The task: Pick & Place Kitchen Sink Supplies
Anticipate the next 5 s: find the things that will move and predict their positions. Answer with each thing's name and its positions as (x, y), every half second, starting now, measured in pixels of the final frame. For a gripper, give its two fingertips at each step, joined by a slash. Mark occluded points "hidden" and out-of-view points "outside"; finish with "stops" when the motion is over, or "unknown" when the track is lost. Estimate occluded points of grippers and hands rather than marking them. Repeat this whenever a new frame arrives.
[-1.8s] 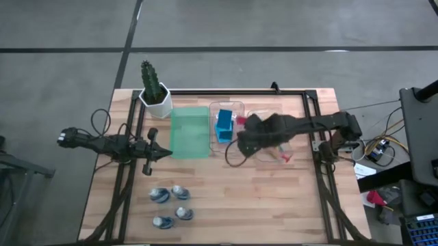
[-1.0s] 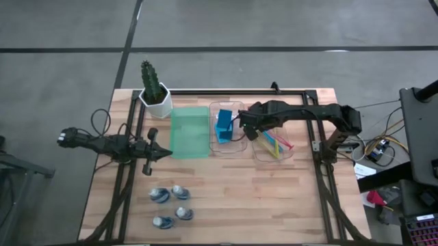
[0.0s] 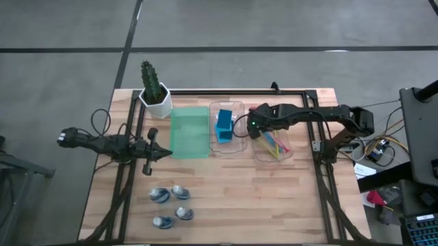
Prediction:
robot's right gripper: (263, 124)/(264, 124) (264, 129)/(265, 128) (263, 131)/(265, 131) (260, 133)/(264, 131) (257, 132)/(262, 128) (256, 138)/(256, 138) (251, 147)/(251, 147) (262, 154)/(262, 154) (268, 153)/(268, 152) (274, 150)/(274, 150) (280, 154)/(280, 154)

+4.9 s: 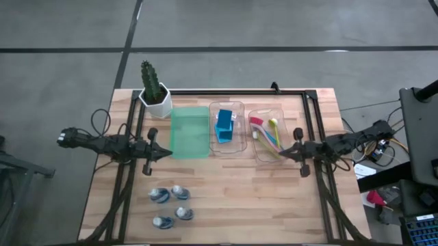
robot's left gripper: (172, 153)/(172, 153) (172, 153)/(172, 153) (172, 153)/(172, 153) (172, 151)/(172, 151) (164, 140)/(164, 140) (160, 134)/(160, 134) (178, 136)/(178, 144) (184, 155)/(185, 165) (185, 175)/(187, 186) (179, 184)/(181, 193) (177, 183)/(179, 193)

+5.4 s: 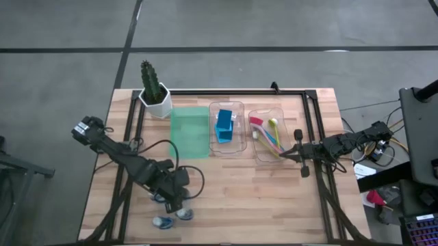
blue dish soap bottle: (181, 193) (181, 193) (182, 194) (184, 192) (187, 182) (189, 165) (191, 143) (190, 123) (191, 116) (194, 118) (195, 119)
robot's left gripper: (180, 186)/(181, 195) (180, 188)/(182, 197) (181, 189)/(182, 196) (182, 185)/(184, 192) (184, 173)/(185, 179) (186, 156)/(188, 162) (186, 134)/(189, 139) (183, 111)/(187, 115) (185, 103)/(189, 107) (192, 106)/(195, 109) (193, 108)/(197, 111)

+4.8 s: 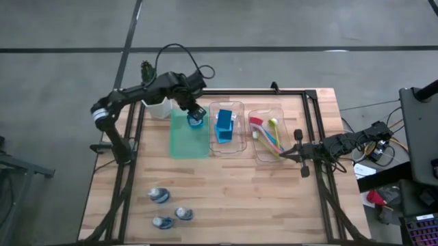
robot's left gripper: (193, 107)/(196, 111) (193, 107)/(197, 111) (193, 107)/(197, 111) (191, 106)/(196, 111) (187, 104)/(192, 109) (188, 133)/(191, 140) (191, 186)/(191, 196) (185, 205)/(185, 215) (184, 205)/(185, 215) (183, 209)/(184, 219) (184, 210)/(185, 220)

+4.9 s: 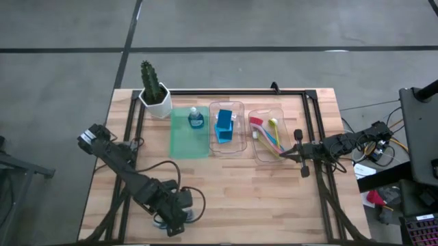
blue dish soap bottle: (184, 214) (185, 215) (188, 215) (191, 205) (195, 187) (196, 162) (196, 139) (197, 128) (198, 126) (198, 128) (198, 129)
robot's left gripper: (183, 209)/(184, 219) (185, 211)/(186, 221) (188, 209)/(189, 216) (191, 196)/(192, 203) (196, 177)/(196, 184) (196, 153)/(197, 160) (195, 131)/(197, 138) (195, 119)/(197, 125) stops

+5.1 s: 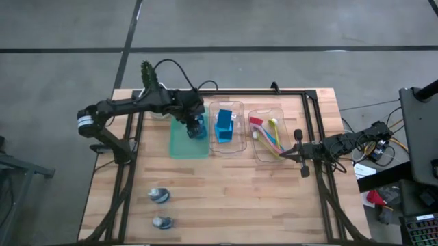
robot's left gripper: (198, 118)/(200, 123) (198, 118)/(200, 123) (198, 118)/(200, 123) (196, 117)/(200, 124) (192, 112)/(195, 120) (180, 134)/(184, 142) (168, 168)/(172, 175) (158, 179)/(162, 187) (157, 186)/(161, 194) (155, 189)/(159, 197) (152, 188)/(158, 198)

